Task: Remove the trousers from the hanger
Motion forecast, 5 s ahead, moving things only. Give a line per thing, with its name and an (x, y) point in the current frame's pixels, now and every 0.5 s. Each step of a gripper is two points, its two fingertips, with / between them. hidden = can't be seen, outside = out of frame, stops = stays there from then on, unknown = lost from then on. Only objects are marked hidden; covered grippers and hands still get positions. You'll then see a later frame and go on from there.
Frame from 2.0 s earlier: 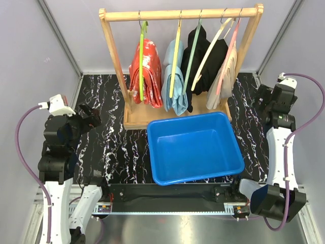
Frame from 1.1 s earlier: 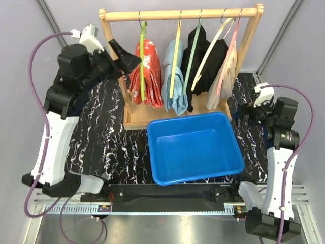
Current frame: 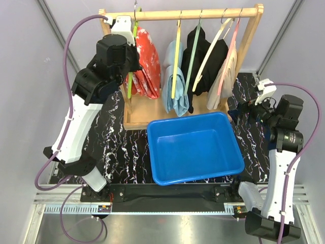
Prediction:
lime green hanger: (133, 50) (125, 61) (113, 81) (106, 106) (104, 115) (104, 117) (104, 118) (104, 118) (103, 115) (105, 113) (108, 120)
red and white trousers: (143, 65) (141, 75) (133, 95) (127, 117) (123, 124) (122, 126) (121, 127) (121, 127) (124, 121) (125, 106) (139, 106)
robot's left gripper: (135, 55)/(138, 55) (128, 66)/(130, 66) (117, 94)/(119, 94) (110, 117)/(112, 117) (109, 121)/(111, 120) (110, 121)/(112, 120) (111, 123)/(112, 122) (111, 123)/(112, 123) (107, 121)/(109, 121) (110, 120)/(111, 119) (111, 124)/(113, 124)
robot's right gripper: (229, 111)/(247, 104) (221, 121)/(235, 107) (211, 144)/(215, 123) (174, 159)/(168, 138) (125, 147)/(130, 125) (116, 138)/(125, 118) (114, 147)/(122, 125) (115, 133)/(122, 121) (121, 119)/(121, 118) (127, 96)/(127, 95) (142, 93)/(142, 91)

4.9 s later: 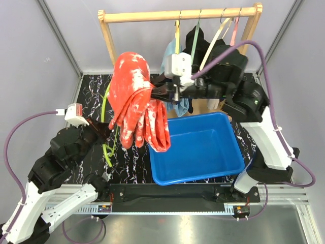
lime green hanger: (108, 120) (108, 119) (109, 118) (113, 113) (118, 109) (119, 106) (120, 92) (121, 66) (119, 57) stops
red and white trousers: (137, 102) (154, 124) (181, 136) (201, 140) (206, 143) (190, 151) (184, 152) stops
robot's left gripper: (111, 124)/(113, 123) (110, 126)/(112, 126) (111, 125)/(113, 125) (117, 120)/(119, 120) (121, 117)/(123, 117) (122, 116)/(124, 116) (125, 104)/(127, 104) (128, 68)/(130, 68) (125, 62)/(126, 61) (123, 64)/(128, 62) (109, 74)/(126, 69)
robot's right gripper: (139, 91)/(139, 89) (154, 118)/(154, 117) (182, 122)/(182, 121) (212, 131)/(212, 130) (216, 130)/(216, 129) (191, 143)/(194, 125) (206, 134)/(218, 122) (213, 131)/(229, 124) (215, 130)/(231, 124) stops

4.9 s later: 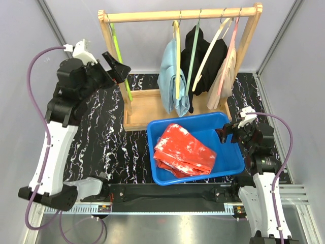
lime green hanger: (119, 57) (125, 58) (124, 58) (119, 57) (116, 57) (114, 56) (111, 55) (109, 54) (111, 55) stops
yellow hanger: (177, 57) (177, 57) (177, 57) (177, 57) (168, 55) (161, 53) (150, 50) (136, 60) (130, 78) (130, 87) (130, 86)
light blue trousers: (173, 79) (173, 79) (173, 79) (173, 79) (171, 75) (164, 74) (157, 74) (146, 83) (141, 101) (141, 109) (142, 108)
black trousers: (194, 68) (194, 68) (194, 68) (194, 68) (193, 66) (190, 69) (185, 74) stops
robot's left gripper: (112, 74)/(129, 68) (92, 75)/(111, 74) (134, 60)/(148, 61) (162, 57)/(182, 57) (168, 62)/(170, 62) (162, 58)/(164, 59) (152, 54)/(154, 54) (137, 66)/(140, 66) (129, 86)/(131, 86) (131, 97)/(133, 97) (131, 96)/(133, 96)
robot's right gripper: (217, 129)/(233, 124) (217, 129)/(234, 124) (219, 127)/(237, 123) (220, 126)/(238, 122) (221, 126)/(239, 122) (220, 127)/(237, 122) (216, 130)/(233, 121) (209, 136)/(219, 119) (190, 152)/(188, 131) (142, 127)/(147, 105) (138, 112)/(141, 106)

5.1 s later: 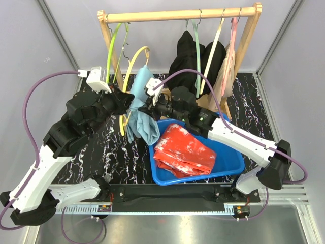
yellow hanger: (130, 85) (136, 84) (136, 88) (135, 93) (133, 93) (131, 91) (129, 90) (127, 89) (128, 86) (132, 77) (120, 55)
light blue trousers: (142, 107) (152, 101) (163, 89) (176, 105) (195, 127) (210, 134) (215, 136) (220, 138) (203, 143) (193, 145) (188, 145)
robot's left gripper: (131, 95)/(133, 95) (132, 96)/(134, 96) (135, 98)/(136, 98) (134, 104)/(136, 104) (132, 103)/(134, 103) (129, 98)/(131, 98) (128, 98)/(130, 98) (125, 100)/(127, 100) (125, 100)/(127, 100) (130, 89)/(132, 89) (122, 60)/(124, 60)
robot's right gripper: (140, 106)/(140, 106) (151, 90)/(151, 90) (167, 66)/(167, 66) (177, 68)/(177, 68) (196, 106)/(196, 106) (231, 119)/(231, 119) (241, 115)/(242, 115) (237, 115)/(237, 114) (191, 146)/(194, 133) (200, 141)/(210, 123) (213, 136)/(229, 124)

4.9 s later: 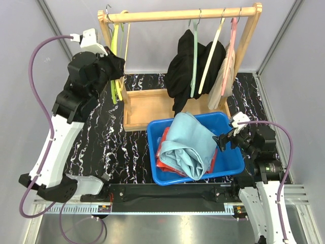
yellow hanger: (119, 54) (124, 59) (120, 59) stops
mint green hanger: (194, 56) (194, 56) (194, 56) (194, 56) (194, 56) (193, 55) (187, 53) (174, 48) (161, 48) (145, 59) (137, 63)
black trousers: (184, 71) (184, 71) (184, 71) (184, 71) (184, 71) (186, 69) (187, 65) (180, 64) (172, 65) (158, 73) (153, 79)
robot's left gripper: (122, 61)/(124, 60) (124, 66)/(129, 65) (106, 70)/(123, 65) (138, 56)/(154, 56) (181, 62)/(199, 63) (182, 62)/(196, 64) (185, 62)/(187, 63) (173, 61)/(175, 61) (159, 62)/(161, 62) (145, 73)/(148, 73) (139, 81)/(141, 81)
robot's right gripper: (213, 136)/(228, 124) (215, 133)/(231, 122) (214, 133)/(230, 122) (215, 132)/(232, 121) (218, 130)/(235, 120) (218, 129)/(236, 120) (218, 129)/(236, 120) (217, 130)/(234, 121) (212, 135)/(227, 121) (204, 139)/(210, 119) (181, 143)/(179, 121)

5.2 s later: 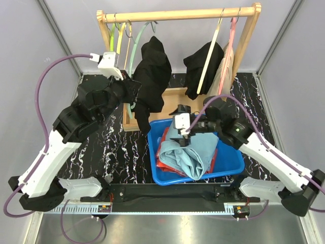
mint green hanger: (135, 65) (133, 69) (133, 72) (134, 73) (139, 71) (142, 72) (141, 76) (141, 64) (144, 65) (149, 67) (149, 68)
black trousers: (151, 81) (150, 88) (150, 91) (149, 90) (160, 75) (175, 64) (186, 75) (181, 114) (187, 124) (188, 129) (185, 131)
robot's left gripper: (138, 83)/(140, 83) (136, 88)/(138, 88) (137, 91)/(139, 91) (139, 92)/(141, 92) (140, 90)/(142, 90) (142, 93)/(143, 92) (140, 92)/(142, 92) (139, 82)/(141, 82) (141, 84)/(143, 85) (145, 86)/(147, 86) (146, 88)/(148, 88)
robot's right gripper: (171, 138)/(170, 115) (150, 114)/(158, 93) (149, 97)/(161, 79) (151, 80)/(152, 79) (162, 58)/(162, 58) (182, 32)/(182, 32) (208, 50)/(208, 50) (200, 118)/(200, 118) (222, 140)/(222, 140) (227, 147)/(231, 141) (218, 141)/(228, 120)

